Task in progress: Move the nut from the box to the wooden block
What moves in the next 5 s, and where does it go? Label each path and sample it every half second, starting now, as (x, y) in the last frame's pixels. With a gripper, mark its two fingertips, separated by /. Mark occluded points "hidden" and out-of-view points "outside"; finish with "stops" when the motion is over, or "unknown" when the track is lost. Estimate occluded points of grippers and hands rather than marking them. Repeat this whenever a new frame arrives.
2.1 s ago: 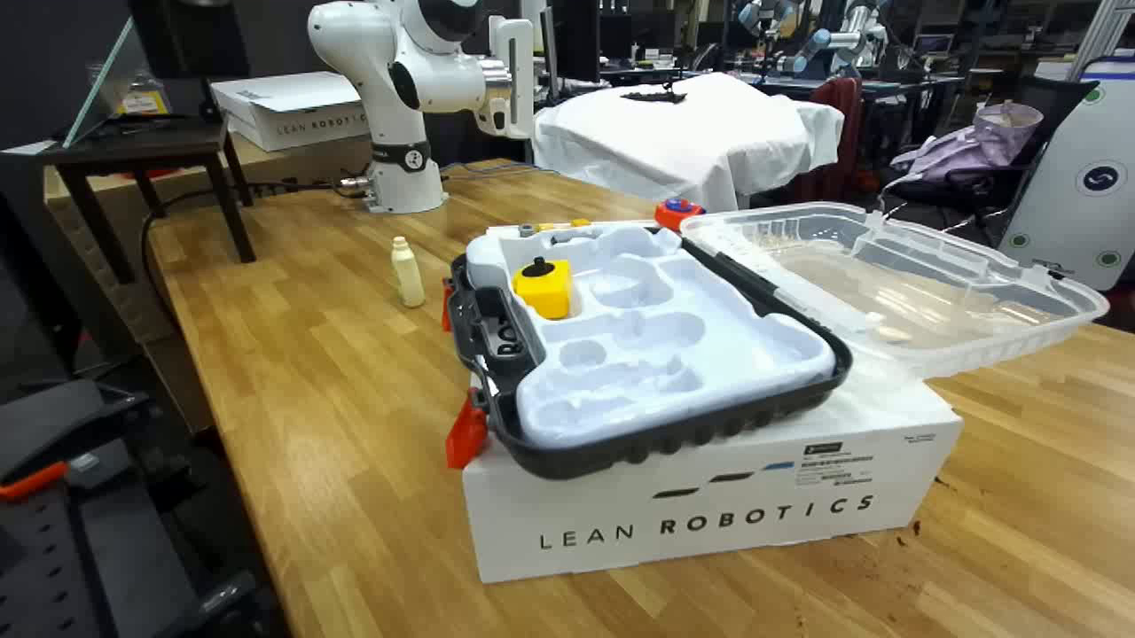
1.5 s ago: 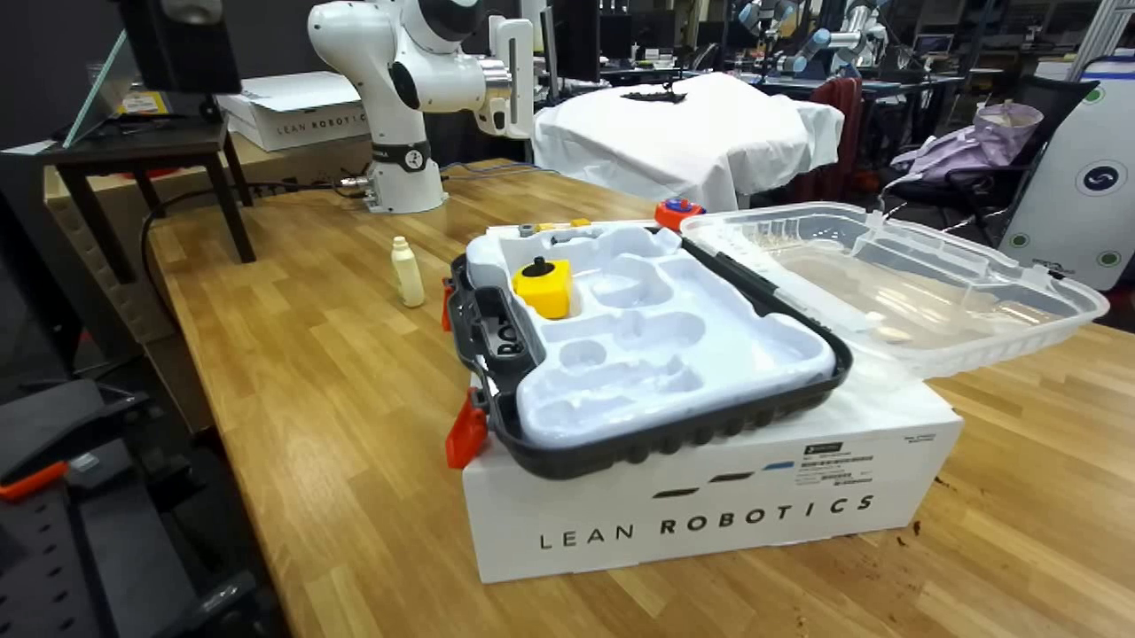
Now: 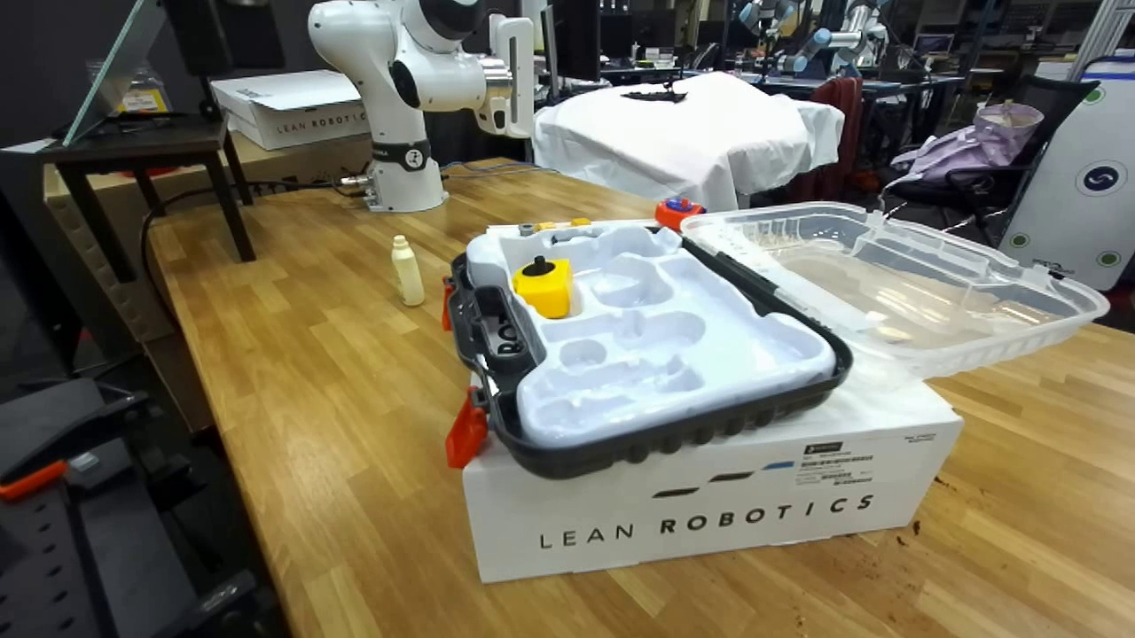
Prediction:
gripper: (264, 63)/(214, 73) (370, 83)/(306, 89) (362, 74)/(298, 82) (367, 73)/(301, 81) (432, 65)/(362, 70) (482, 116)/(417, 113) (482, 117)/(417, 114) (484, 119)/(420, 116) (506, 162)/(446, 157) (530, 187)/(472, 180) (513, 211)/(458, 196)

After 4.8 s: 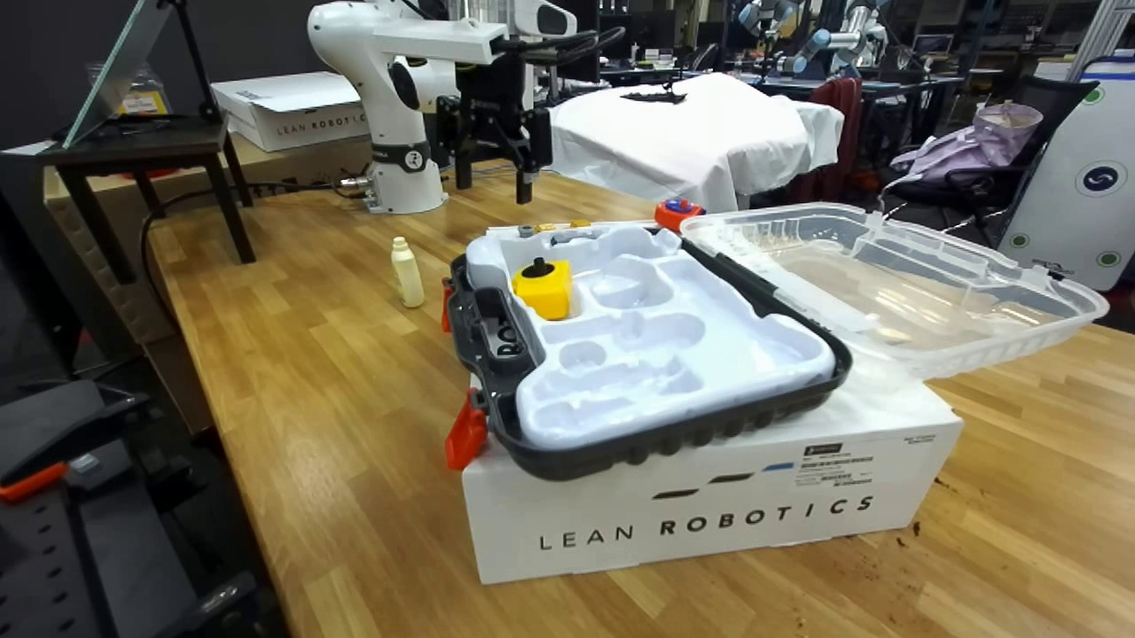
small gray nut: (525, 230) (525, 230) (525, 230) (525, 230) (525, 230) (523, 230) (523, 230) (523, 230) (522, 230) (517, 229) (492, 208)
gripper: (523, 201)/(467, 189) (513, 218)/(459, 203) (525, 216)/(471, 201) (527, 227)/(474, 211) (529, 231)/(476, 215) (533, 232)/(480, 216) (548, 224)/(493, 208) (545, 233)/(490, 217) (537, 236)/(493, 222) (526, 236)/(510, 231) (524, 209)/(508, 205)

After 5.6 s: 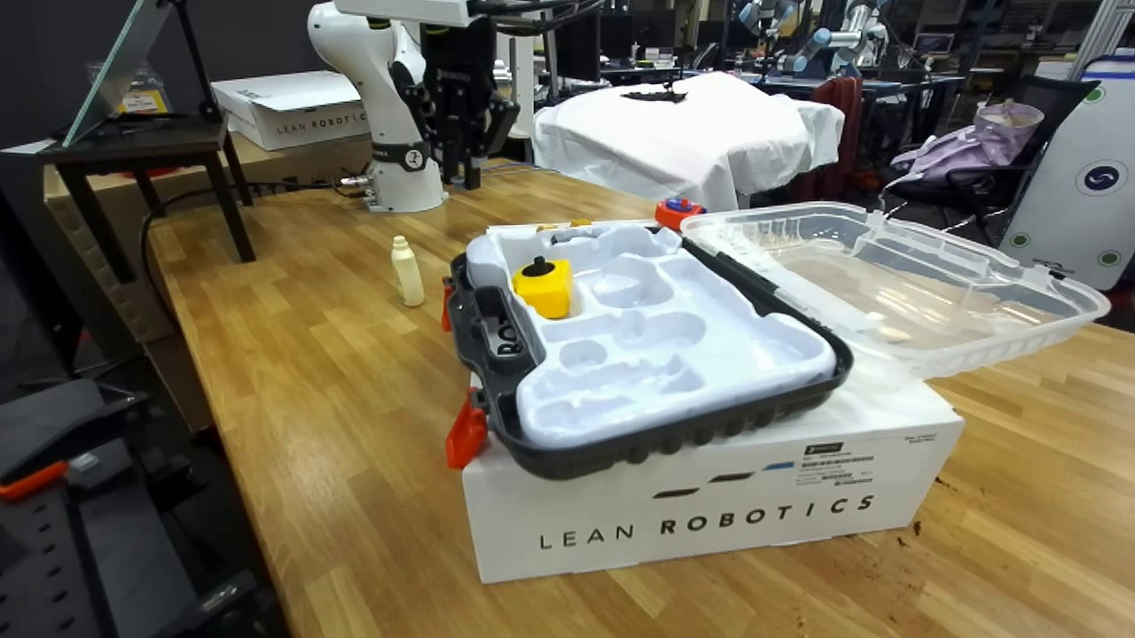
small gray nut: (461, 181) (391, 197) (335, 211) (353, 201) (395, 185) (431, 183) (449, 186) (461, 195) (473, 204) (485, 214) (489, 216)
gripper: (471, 189)/(453, 185) (399, 212)/(380, 207) (348, 218)/(328, 212) (366, 204)/(346, 200) (409, 190)/(389, 187) (446, 187)/(428, 185) (459, 193)/(441, 191) (477, 198)/(460, 196) (482, 209)/(466, 207) (494, 220)/(479, 218) (498, 222)/(482, 219)

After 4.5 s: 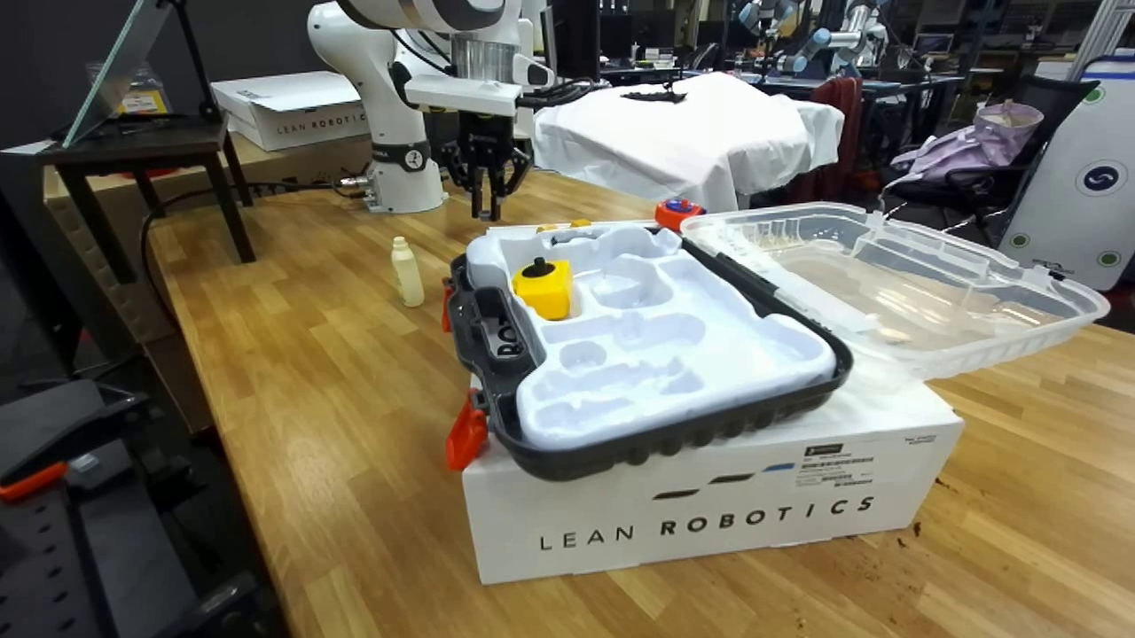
gripper: (495, 220)/(480, 217) (498, 222)/(482, 219) (498, 221)/(483, 218) (499, 235)/(483, 233) (502, 269)/(487, 267) (514, 263)/(499, 261) stops

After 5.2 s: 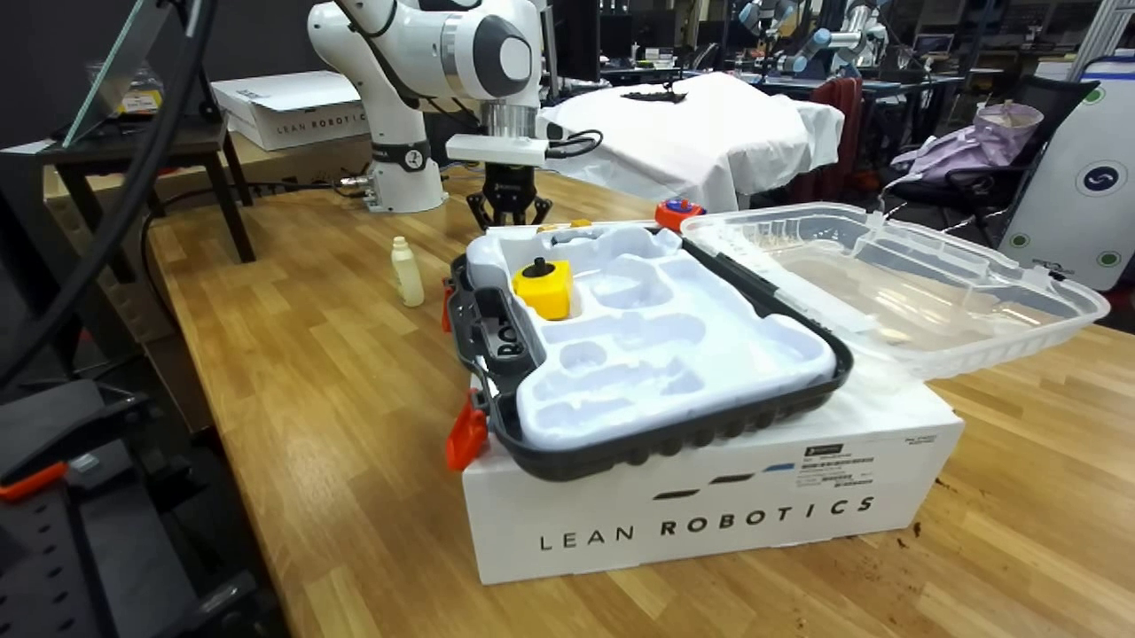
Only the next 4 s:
gripper: (517, 260)/(503, 258) (517, 264)/(502, 262) (517, 264)/(502, 263) (514, 264)/(490, 261) (516, 259)/(467, 251) (529, 236)/(477, 229) (492, 200)/(435, 191) (454, 200)/(393, 187) (455, 201)/(394, 188)

